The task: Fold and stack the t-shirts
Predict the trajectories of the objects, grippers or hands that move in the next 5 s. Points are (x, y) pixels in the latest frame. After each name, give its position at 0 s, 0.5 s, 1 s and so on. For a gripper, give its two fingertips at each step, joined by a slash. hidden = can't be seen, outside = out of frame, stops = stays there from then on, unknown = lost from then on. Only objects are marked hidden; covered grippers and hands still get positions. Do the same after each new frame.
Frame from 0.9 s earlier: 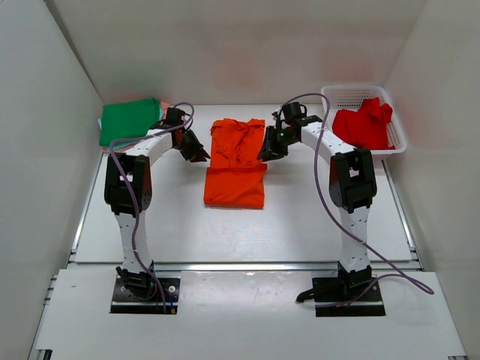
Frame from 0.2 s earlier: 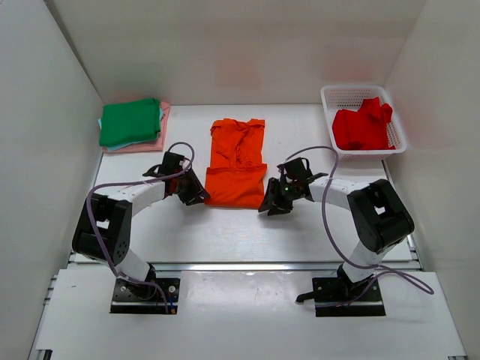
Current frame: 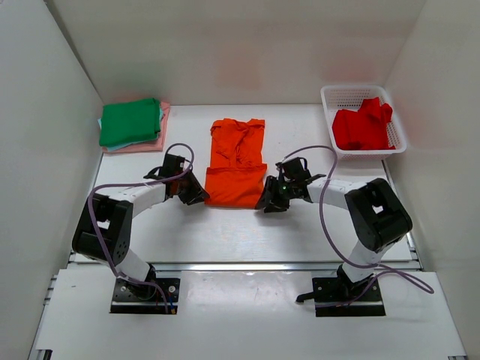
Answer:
orange t-shirt: (236, 164) (236, 164) (237, 164) (238, 167) (244, 187) (249, 187) (250, 175) (250, 167) (251, 166) (251, 166) (257, 167)
robot's left gripper: (203, 200)/(208, 195) (201, 198)/(201, 198) (200, 212)/(207, 207) (212, 205)/(212, 205) (209, 224)/(209, 224) (215, 218)/(215, 218) (219, 162)/(219, 162) (210, 139)/(222, 123) (215, 139)/(220, 135) (217, 149)/(237, 147) (223, 165)/(243, 168)
robot's right gripper: (257, 208)/(263, 210) (264, 206)/(264, 206) (267, 206)/(267, 206) (266, 206)/(266, 206) (269, 233)/(269, 233) (280, 232)/(280, 232) (281, 171)/(281, 171) (280, 126)/(285, 127) (287, 141)/(290, 142) (293, 151)/(296, 152) (298, 156)/(301, 157)

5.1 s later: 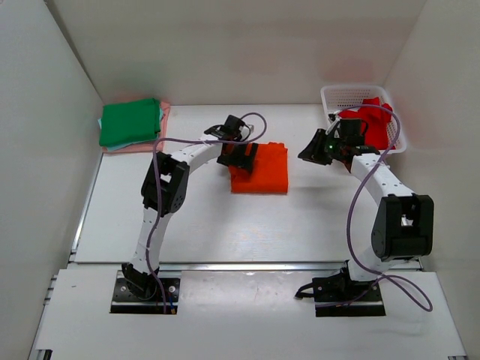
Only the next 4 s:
orange t-shirt: (259, 168) (247, 159) (204, 131) (167, 115) (151, 103) (138, 107) (130, 109) (125, 111) (121, 113)
robot's left gripper: (230, 167)/(250, 173) (228, 171)/(231, 171) (188, 122)/(192, 122) (149, 106)/(153, 106) (134, 97)/(137, 97) (115, 108)/(119, 107) (109, 114)/(113, 114) (98, 108)/(122, 107) (180, 158)/(205, 165)
robot's right gripper: (300, 156)/(302, 157) (302, 155)/(303, 155) (298, 150)/(299, 150) (296, 167)/(296, 168) (295, 175)/(295, 175) (294, 176)/(294, 177) (292, 182)/(292, 182) (288, 184)/(288, 184) (317, 176)/(317, 176)

